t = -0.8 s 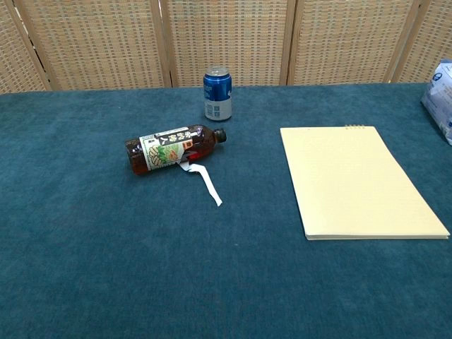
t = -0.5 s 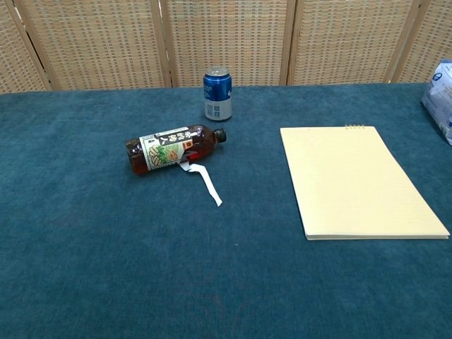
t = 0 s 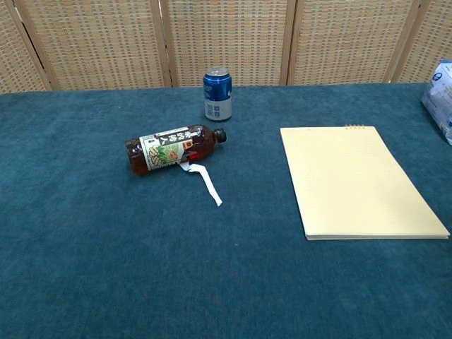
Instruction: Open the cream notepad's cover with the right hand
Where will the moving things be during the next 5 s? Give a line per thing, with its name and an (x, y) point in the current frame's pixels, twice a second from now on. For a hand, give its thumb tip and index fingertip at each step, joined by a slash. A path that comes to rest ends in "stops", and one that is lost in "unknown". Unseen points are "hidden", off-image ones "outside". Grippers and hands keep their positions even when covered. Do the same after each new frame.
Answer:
cream spiral notepad: (355, 185) (355, 185) (355, 185) (355, 185) (352, 183) (348, 179) (346, 176) (346, 177) (349, 207) (353, 215) (359, 191)
five-fingered robot hand: outside (451, 220)/(391, 160) (429, 242)/(373, 186) (423, 243)/(367, 189) (416, 237)/(365, 189) (406, 220)/(374, 194) (395, 199)/(382, 192) (389, 184)/(382, 180) (425, 214)/(419, 209) (437, 182)/(432, 175) (424, 82)/(420, 73)

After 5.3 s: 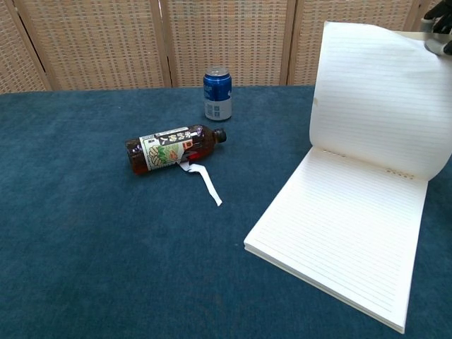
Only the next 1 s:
cream spiral notepad: (362, 177) (365, 177) (360, 197)
five-fingered robot hand: (426, 44)/(425, 37) (449, 47)/(448, 38) outside

